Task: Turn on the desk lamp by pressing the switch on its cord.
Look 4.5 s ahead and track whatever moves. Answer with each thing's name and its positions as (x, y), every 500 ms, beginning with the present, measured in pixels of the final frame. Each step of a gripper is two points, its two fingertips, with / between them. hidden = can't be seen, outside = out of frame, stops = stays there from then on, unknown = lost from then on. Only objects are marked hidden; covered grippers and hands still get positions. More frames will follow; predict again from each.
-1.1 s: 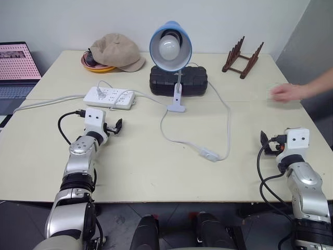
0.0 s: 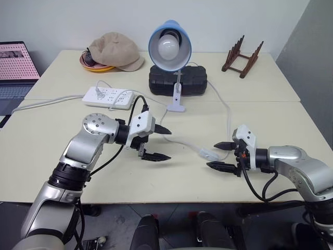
white inline cord switch: (209, 155) (208, 147) (206, 137) (204, 127) (200, 131) (198, 136) (196, 138) (195, 137) (195, 133) (195, 131)
left gripper: (171, 158)/(172, 133) (175, 157)/(175, 136) (180, 155)/(178, 137) (185, 153)/(181, 139) (193, 146)/(189, 137) (198, 141)/(194, 135) (197, 139)/(194, 136) (191, 140)/(187, 135) (171, 143)/(162, 127) (163, 145)/(152, 124)
right gripper: (206, 164)/(213, 146) (206, 155)/(213, 141) (206, 144)/(212, 135) (206, 134)/(211, 129) (203, 140)/(207, 135) (201, 146)/(205, 140) (199, 147)/(203, 141) (198, 146)/(202, 140) (198, 139)/(201, 133) (198, 136)/(201, 131)

